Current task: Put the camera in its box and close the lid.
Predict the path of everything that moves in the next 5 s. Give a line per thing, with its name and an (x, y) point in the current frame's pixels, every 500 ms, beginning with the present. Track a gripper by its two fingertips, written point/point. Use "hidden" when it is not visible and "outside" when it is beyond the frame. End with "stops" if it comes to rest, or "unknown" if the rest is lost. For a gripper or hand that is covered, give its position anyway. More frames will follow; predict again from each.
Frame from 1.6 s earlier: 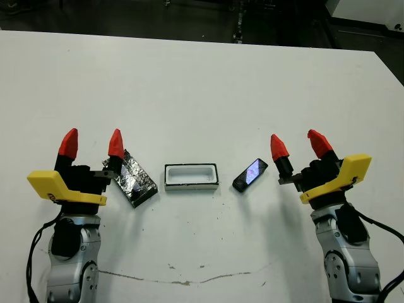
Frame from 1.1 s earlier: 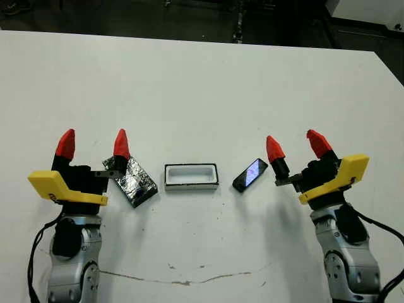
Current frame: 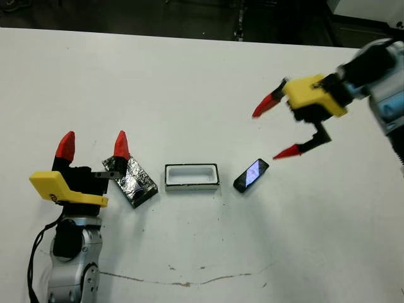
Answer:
small black camera: (251, 175) (251, 175) (251, 175) (251, 175) (251, 175) (250, 175) (249, 174) (248, 169) (242, 147) (223, 131) (210, 144)
right gripper: (273, 158)/(252, 117) (268, 170)/(242, 134) (263, 179)/(235, 146) (260, 185)/(233, 151) (258, 190)/(234, 159) (251, 187)/(236, 166) (247, 182)/(238, 169) (246, 177)/(237, 164) (237, 150)/(235, 137) (217, 133)/(220, 119) (203, 146)/(205, 133)

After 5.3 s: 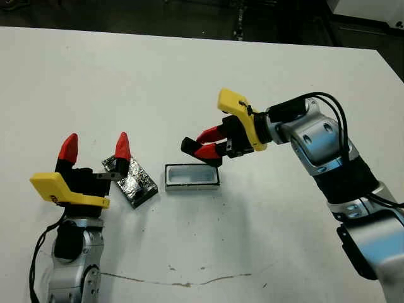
small black camera: (201, 152) (194, 154) (189, 158) (187, 163) (191, 166) (193, 169) (193, 171) (192, 172) stops
left gripper: (75, 133)/(124, 132) (75, 133)/(124, 132) (76, 133)/(124, 132) (76, 133)/(124, 132) (76, 133)/(124, 132) (76, 133)/(124, 132) (76, 134)/(124, 133) (77, 134)/(125, 133) (77, 135)/(125, 134) (77, 135)/(125, 133) (74, 123)/(123, 127)
right gripper: (194, 154)/(196, 141) (186, 156)/(188, 142) (181, 160)/(183, 147) (179, 165)/(180, 151) (182, 168)/(183, 154) (184, 172)/(185, 159) (185, 174)/(185, 159) (187, 176)/(185, 152) (189, 177)/(186, 145) (200, 168)/(201, 128) (239, 135)/(259, 110)

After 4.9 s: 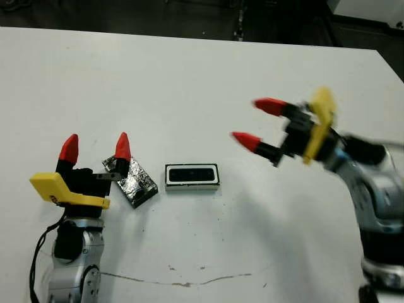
left gripper: (76, 134)/(124, 132) (66, 78)/(119, 107) (83, 115)/(131, 120) (100, 151)/(143, 133) (117, 187)/(155, 146) (115, 192)/(153, 154) (114, 196)/(151, 160) (114, 195)/(150, 162) (113, 194)/(149, 162) (112, 193)/(147, 161) (110, 191)/(145, 161)
right gripper: (232, 133)/(253, 102) (270, 145)/(285, 140) (269, 146)/(279, 142) (267, 148)/(274, 145) (266, 149)/(269, 147) (264, 150)/(267, 148) (262, 150)/(266, 149) (261, 152)/(265, 150) (259, 155)/(263, 153) stops

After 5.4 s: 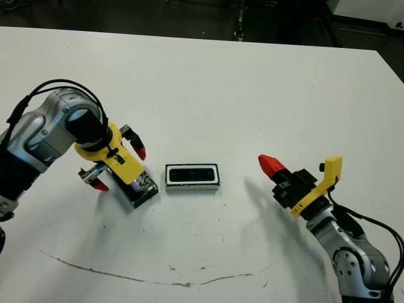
glossy black box lid: (130, 179) (131, 178) (131, 178) (132, 177) (133, 174) (134, 172) stops
left gripper: (109, 190)/(144, 160) (113, 190)/(143, 162) (118, 189)/(142, 163) (123, 186)/(141, 162) (129, 181)/(140, 156) (133, 175)/(146, 145) (125, 174)/(153, 137) (119, 179)/(146, 145) (119, 181)/(142, 151) (121, 181)/(141, 153) (123, 181)/(140, 155)
right gripper: (258, 157)/(261, 155) (258, 157)/(261, 155) (258, 157)/(261, 155) (258, 158)/(261, 156) (257, 159)/(260, 157) (256, 160)/(259, 158) (255, 162)/(258, 160) (253, 165)/(257, 163) stops

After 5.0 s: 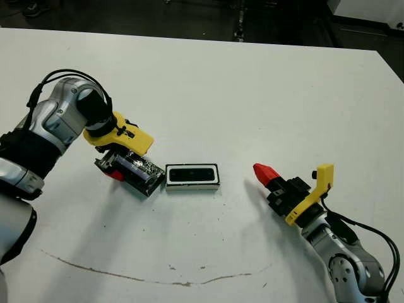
glossy black box lid: (134, 170) (128, 167) (122, 164) (123, 159) (136, 155) (149, 159) (161, 162) (165, 166) (170, 170) (175, 171) (182, 172)
left gripper: (123, 181)/(140, 155) (118, 179)/(133, 153) (112, 178)/(126, 150) (118, 174)/(126, 147) (135, 172)/(137, 145) (148, 175)/(148, 148) (162, 179)/(158, 151) (166, 183)/(162, 154) (170, 187)/(167, 158) (176, 188)/(172, 158) (184, 188)/(179, 159)

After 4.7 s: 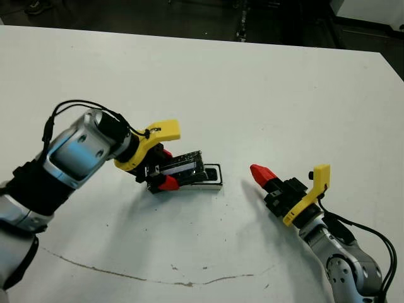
glossy black box lid: (177, 172) (184, 172) (192, 174) stops
left gripper: (179, 188)/(174, 158) (187, 188)/(182, 159) (195, 189)/(191, 159) (199, 190)/(196, 160) (207, 196)/(205, 158) (203, 199)/(203, 157) (194, 190)/(190, 148) (169, 170)/(157, 127) (161, 136)/(138, 109) (164, 118)/(138, 112) (158, 129)/(143, 128)
right gripper: (250, 167)/(253, 165) (251, 166)/(254, 164) (253, 166)/(256, 164) (253, 166)/(256, 164) (254, 166)/(257, 164) (253, 166)/(257, 164) (252, 167)/(255, 165) (251, 167)/(254, 165) (251, 166)/(254, 164) (255, 163)/(258, 161) (261, 160)/(264, 158)

